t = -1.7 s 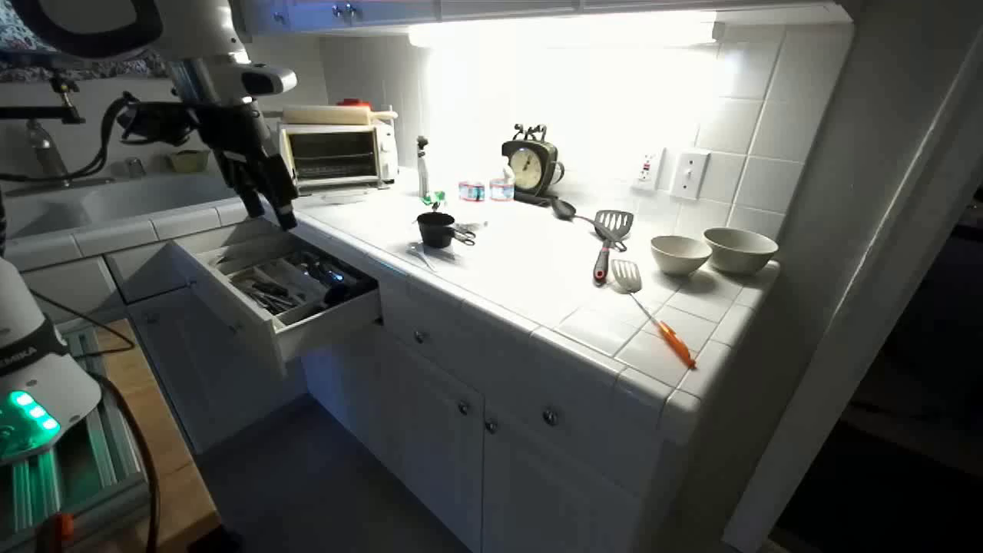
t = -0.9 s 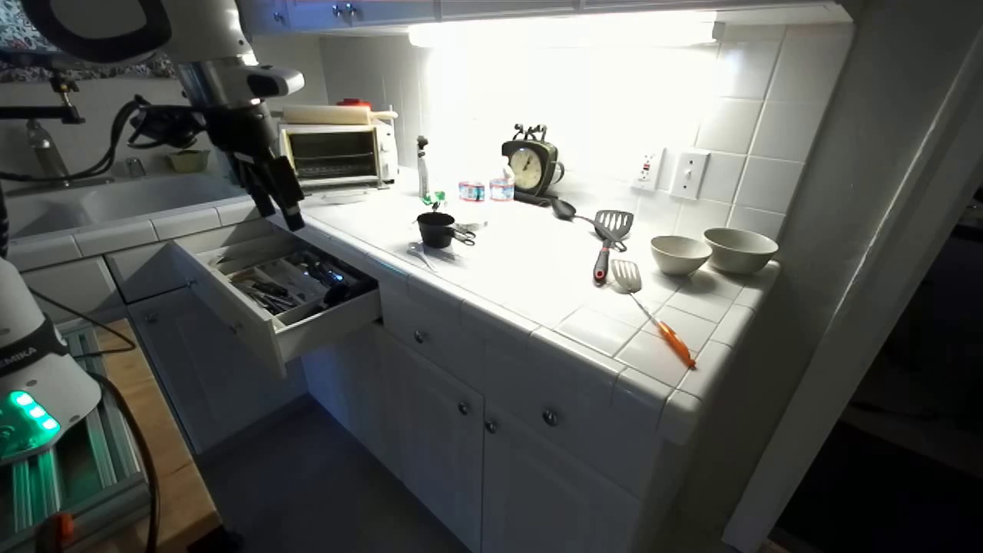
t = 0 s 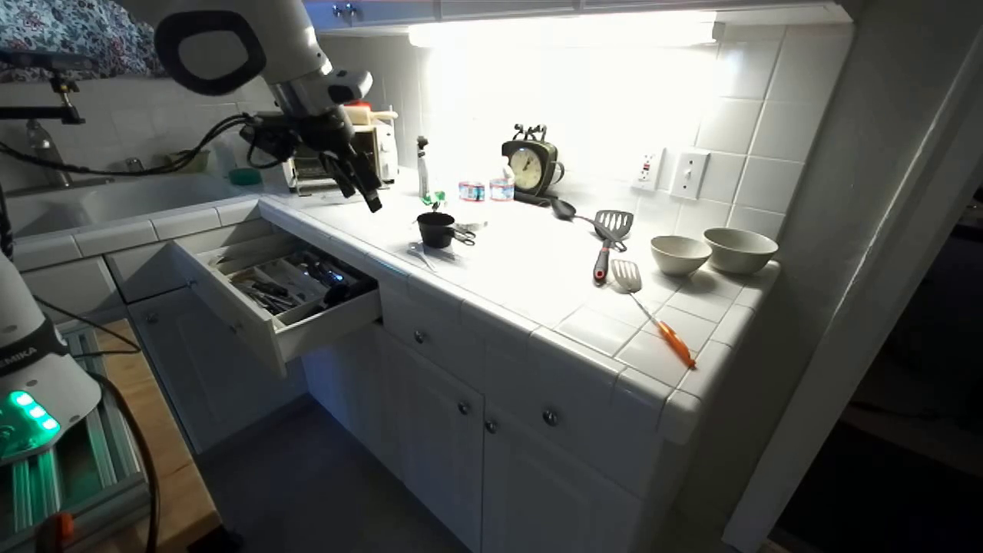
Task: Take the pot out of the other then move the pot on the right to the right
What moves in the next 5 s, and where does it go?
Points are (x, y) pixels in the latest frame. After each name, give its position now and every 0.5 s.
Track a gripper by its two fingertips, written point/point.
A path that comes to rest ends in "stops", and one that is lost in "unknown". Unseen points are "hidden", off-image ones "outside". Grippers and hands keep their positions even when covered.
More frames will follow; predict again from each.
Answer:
gripper: (377, 210)/(353, 197) (393, 216)/(371, 200) (393, 220)/(376, 203) (400, 230)/(399, 208) (423, 229)/(424, 208) (445, 228)/(443, 208) (456, 237)/(459, 216) (460, 237)/(461, 217) (460, 239)/(461, 221) stops

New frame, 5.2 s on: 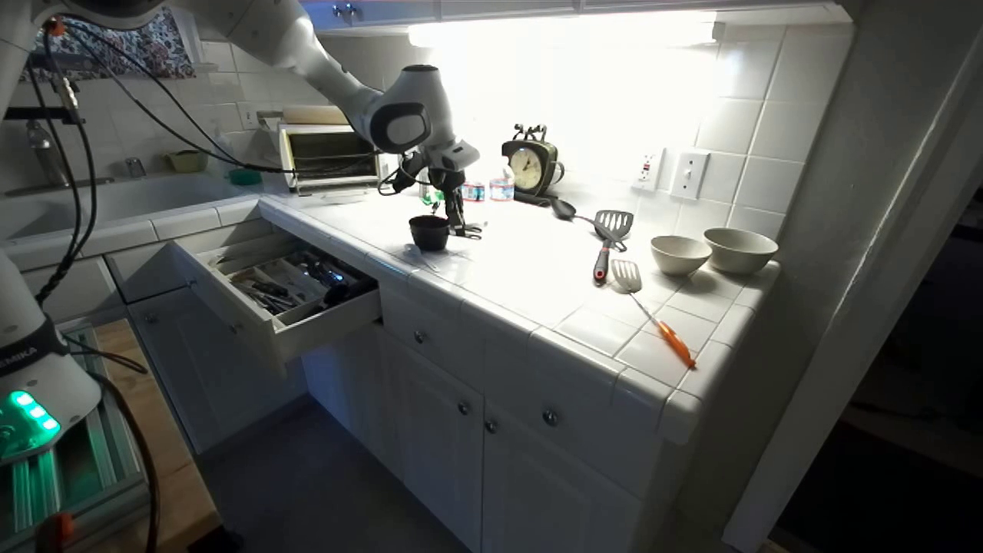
larger black measuring cup: (436, 229) (436, 229) (436, 230) (436, 230) (436, 228) (436, 226) (436, 221) (432, 213) (422, 203) (406, 207) (390, 210)
gripper: (462, 236)/(462, 229) (462, 237)/(463, 228) (463, 234)/(463, 228) (462, 234)/(463, 229) (461, 234)/(463, 229) (463, 230)/(465, 225) (464, 226)/(465, 221) (460, 216)/(461, 211) (450, 205)/(451, 200) (428, 205)/(429, 201) (414, 209)/(415, 204)

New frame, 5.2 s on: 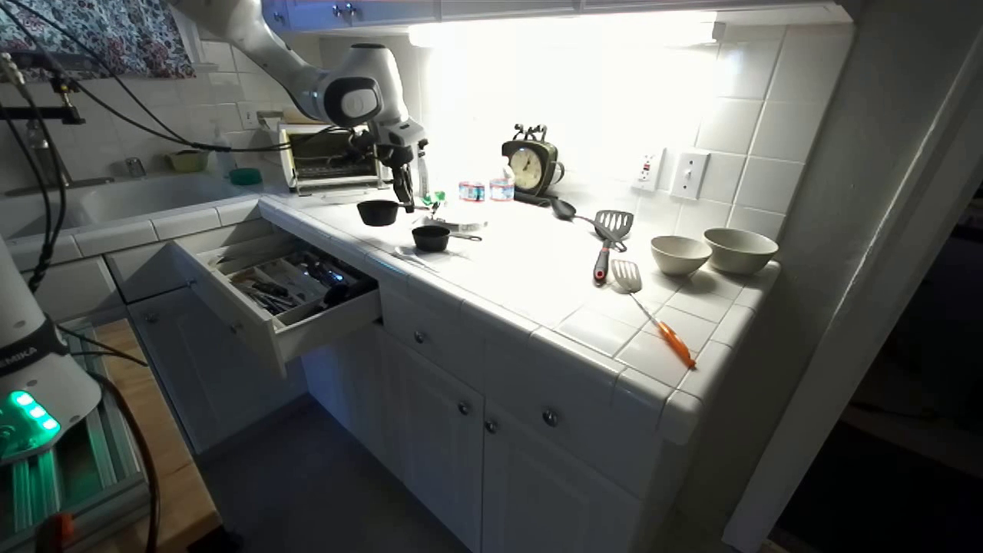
gripper: (411, 212)/(412, 208) (406, 223)/(407, 219) (404, 229)/(405, 224) (403, 231)/(405, 219) (411, 218)/(416, 199) (436, 217)/(440, 200) (450, 229)/(452, 212) (460, 242)/(462, 225) (472, 245)/(473, 226) (477, 247)/(478, 229) (481, 247)/(482, 235)

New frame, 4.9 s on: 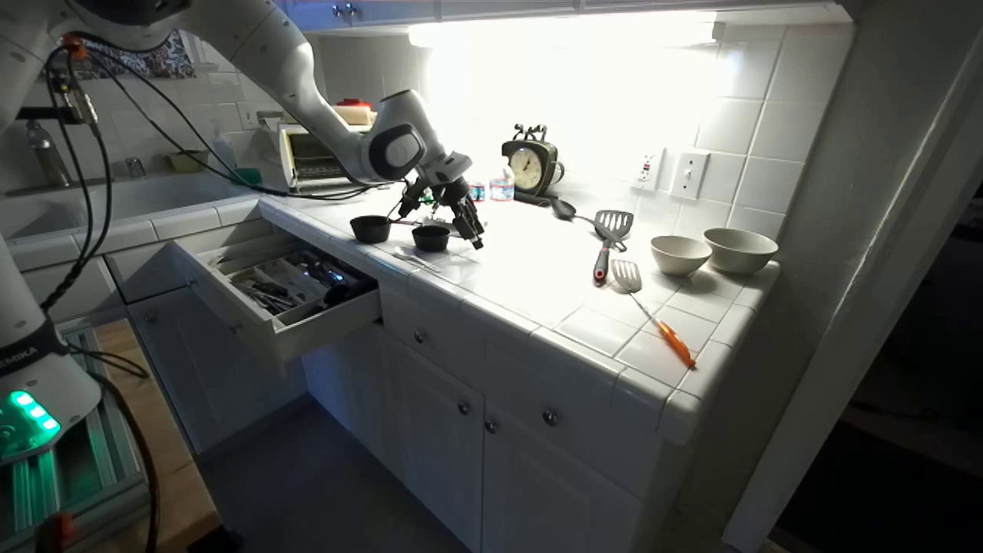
smaller black measuring cup: (436, 238) (437, 238) (444, 231) (448, 226) (447, 222) (449, 221) (451, 223) (448, 231) (442, 234) (428, 240) (437, 249)
gripper: (480, 247)/(481, 233) (483, 245)/(484, 239) (489, 236)/(489, 231) (495, 218)/(495, 214) (494, 213)/(494, 209) (494, 209)/(494, 205) (500, 200)/(500, 196) (496, 210)/(497, 207) (493, 215)/(494, 215) (480, 227)/(482, 229) (487, 245)/(490, 244)

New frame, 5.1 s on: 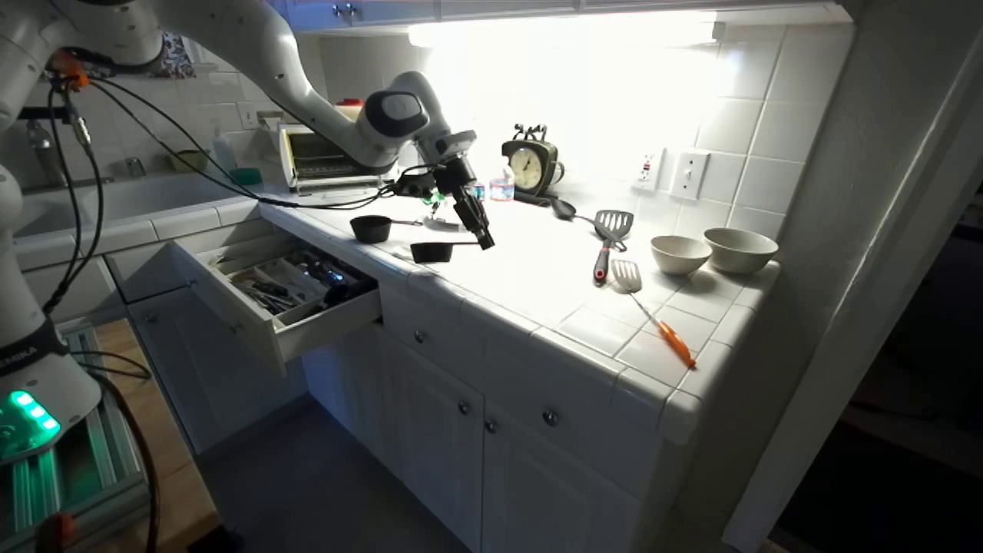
smaller black measuring cup: (439, 250) (453, 252) (467, 247) stops
gripper: (488, 247)/(491, 246) (494, 254)/(498, 251) (500, 250)/(507, 243) (482, 235)/(495, 220) (451, 229)/(459, 215) (439, 243)/(445, 228) (434, 249)/(441, 235) (440, 247)/(446, 231) (441, 250)/(447, 232) (444, 248)/(449, 229) (445, 244)/(449, 224)

